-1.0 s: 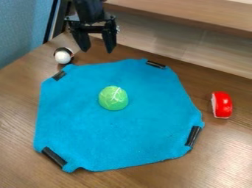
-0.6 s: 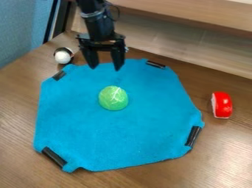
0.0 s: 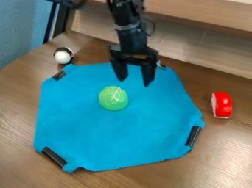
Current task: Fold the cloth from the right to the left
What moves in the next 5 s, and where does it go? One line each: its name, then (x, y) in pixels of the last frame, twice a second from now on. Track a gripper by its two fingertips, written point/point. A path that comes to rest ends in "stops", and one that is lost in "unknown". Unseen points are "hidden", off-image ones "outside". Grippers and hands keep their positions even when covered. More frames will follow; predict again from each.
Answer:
blue cloth: (114, 116) (114, 116) (114, 116) (114, 116) (114, 116) (114, 116) (108, 113) (101, 108) (95, 104) (90, 101) (88, 99)
black robot gripper: (122, 81)/(146, 86) (146, 97)/(172, 106) (163, 112)/(190, 124) (179, 128)/(208, 142) (186, 130)/(200, 137) (188, 131)/(195, 133) (174, 117)/(179, 119) (151, 89)/(156, 89) (126, 70)/(131, 69) (103, 63)/(108, 61) (88, 64)/(93, 62)

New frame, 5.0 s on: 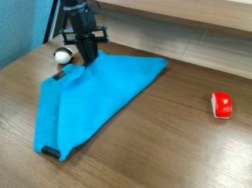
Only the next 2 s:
blue cloth: (88, 99) (82, 98) (79, 99) (80, 99) (82, 100)
black robot gripper: (88, 64)/(93, 62) (80, 76)/(84, 74) (78, 81)/(85, 79) (78, 73)/(92, 72) (78, 65)/(99, 65)

